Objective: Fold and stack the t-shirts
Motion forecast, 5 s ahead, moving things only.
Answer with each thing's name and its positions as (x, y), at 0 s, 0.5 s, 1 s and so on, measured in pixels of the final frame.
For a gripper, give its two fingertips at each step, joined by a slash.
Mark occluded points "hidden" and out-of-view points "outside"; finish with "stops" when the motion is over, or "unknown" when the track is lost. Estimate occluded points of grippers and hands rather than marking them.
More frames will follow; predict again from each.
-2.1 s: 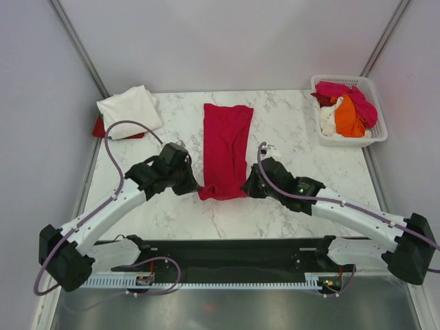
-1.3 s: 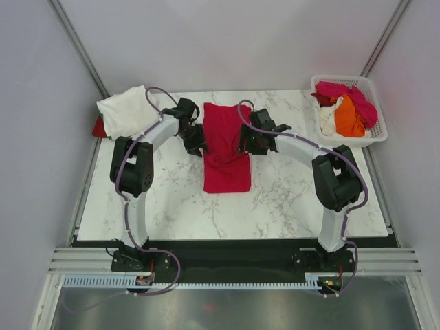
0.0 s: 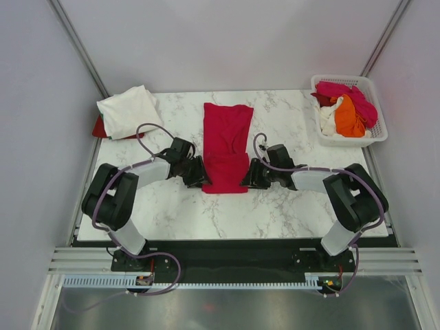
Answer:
crimson t-shirt: (227, 148) (229, 157) (231, 168) (229, 164) (228, 159) (229, 157) (229, 157) (229, 157) (229, 157) (228, 153) (210, 140)
robot's left gripper: (205, 186)/(212, 183) (214, 200)/(214, 200) (211, 194)/(211, 194) (211, 159)/(211, 159) (218, 131)/(220, 130) (207, 130)/(217, 116) (202, 125)/(215, 120) (209, 141)/(223, 140) (204, 140)/(220, 141) (218, 141)/(218, 141) (196, 122)/(196, 122)
robot's right gripper: (240, 185)/(247, 186) (250, 205)/(250, 205) (255, 197)/(255, 197) (251, 167)/(251, 167) (250, 147)/(255, 149) (261, 114)/(278, 122) (263, 160)/(282, 166) (263, 169)/(281, 174) (262, 176)/(280, 180) (259, 183)/(276, 187) (240, 198)/(254, 198)

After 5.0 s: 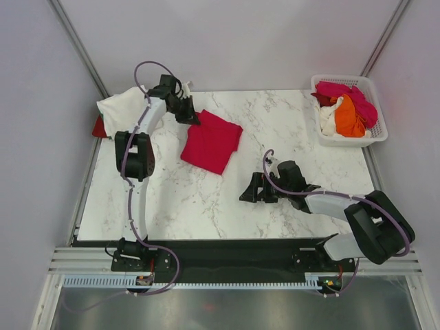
crimson t-shirt: (212, 141) (173, 118) (129, 95) (113, 111) (109, 110) (109, 110) (109, 110) (109, 110) (109, 110) (112, 113) (120, 124)
robot's left gripper: (199, 124)/(199, 124) (166, 100)/(166, 100) (113, 79)/(113, 79) (92, 108)/(106, 94) (62, 107)/(80, 91) (123, 99)/(145, 92) (132, 120)/(150, 118) (129, 119)/(143, 120) (132, 120)/(134, 121) (126, 107)/(126, 107) (126, 123)/(147, 120)
robot's right gripper: (240, 198)/(254, 198) (235, 194)/(248, 193) (232, 193)/(245, 192) stops

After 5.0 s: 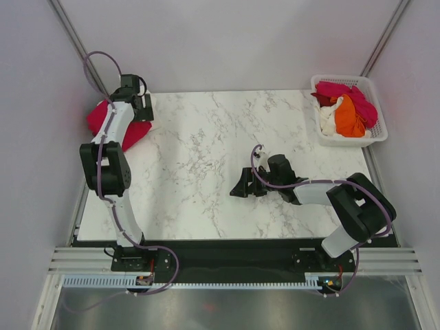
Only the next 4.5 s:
robot's left gripper: (126, 123)/(147, 120) (122, 108)/(141, 102) (118, 101)/(136, 95) (126, 107)/(126, 107) (128, 93)/(128, 93) (124, 92)/(138, 91) (114, 95)/(135, 93) (104, 76)/(131, 69) (153, 164)/(173, 159) (154, 177)/(174, 175)
robot's right gripper: (231, 194)/(244, 192) (231, 194)/(244, 192) (230, 194)/(243, 192) (229, 194)/(241, 192) (229, 194)/(241, 192) (229, 194)/(241, 192) (229, 194)/(241, 192) (234, 197)/(248, 196) (247, 155)/(266, 150) (274, 157)/(297, 156)

